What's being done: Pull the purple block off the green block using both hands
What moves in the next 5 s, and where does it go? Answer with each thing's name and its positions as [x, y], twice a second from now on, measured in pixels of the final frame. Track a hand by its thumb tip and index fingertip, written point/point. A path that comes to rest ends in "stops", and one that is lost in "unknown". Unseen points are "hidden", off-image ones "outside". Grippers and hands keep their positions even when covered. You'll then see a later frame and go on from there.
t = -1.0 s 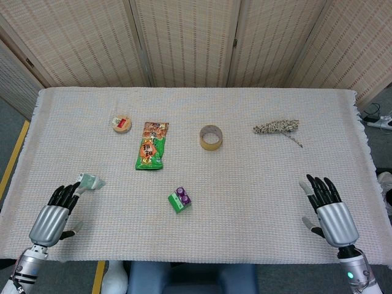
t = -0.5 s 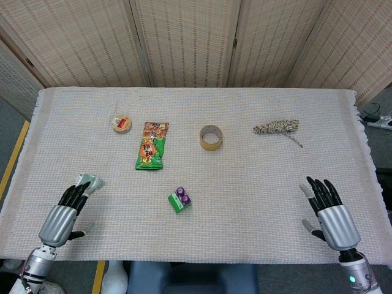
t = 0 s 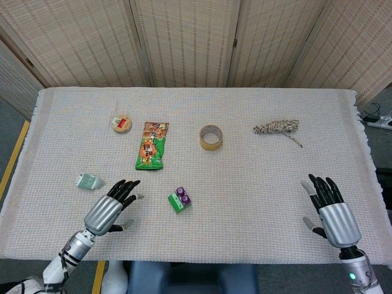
purple block: [183, 196] [183, 196] [183, 196] [183, 196] [184, 196] [181, 196] [183, 199] [180, 191] [178, 181] [181, 177] [185, 175]
green block: [179, 202] [179, 202] [179, 202] [180, 202] [180, 202] [179, 202] [183, 204] [182, 197] [181, 189] [184, 185] [188, 183]
left robot hand: [133, 221]/[144, 196] [153, 211]/[166, 190] [174, 208]/[185, 190] [179, 208]/[191, 192] [174, 207]/[186, 190] [172, 207]/[185, 190] [176, 206]/[187, 191] [176, 197]/[184, 182] [175, 188]/[180, 171] [179, 184]/[183, 168] [182, 182]/[186, 166]
right robot hand: [303, 217]/[301, 181] [306, 214]/[306, 178] [308, 212]/[309, 175] [311, 210]/[312, 172] [310, 208]/[312, 172] [309, 210]/[309, 173] [293, 211]/[290, 174] [256, 213]/[254, 175] [226, 209]/[228, 171] [209, 208]/[213, 170] [199, 205]/[204, 167]

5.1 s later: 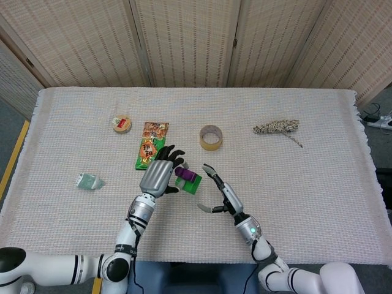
purple block: [186, 175] [192, 177] [197, 180] [199, 180] [198, 178] [198, 177] [196, 175] [190, 171] [171, 169] [158, 181] [160, 185]
green block: [189, 183] [194, 185] [198, 187] [198, 188] [197, 186] [198, 185] [203, 182] [206, 181] [214, 184] [240, 187] [245, 191]
left robot hand: [183, 181]/[187, 165] [190, 184]/[193, 169] [196, 187]/[199, 172] [197, 187]/[201, 172] [195, 185]/[199, 170] [195, 184]/[199, 170] [194, 181]/[197, 167] [188, 177]/[191, 164] [169, 175]/[171, 161] [155, 187]/[159, 175] [156, 200]/[163, 172]
right robot hand: [197, 205]/[202, 167] [198, 203]/[201, 172] [200, 200]/[202, 174] [198, 199]/[202, 174] [197, 196]/[201, 171] [198, 195]/[201, 171] [202, 193]/[206, 171] [205, 192]/[208, 170] [215, 196]/[216, 173] [246, 197]/[240, 176] [254, 201]/[245, 178]

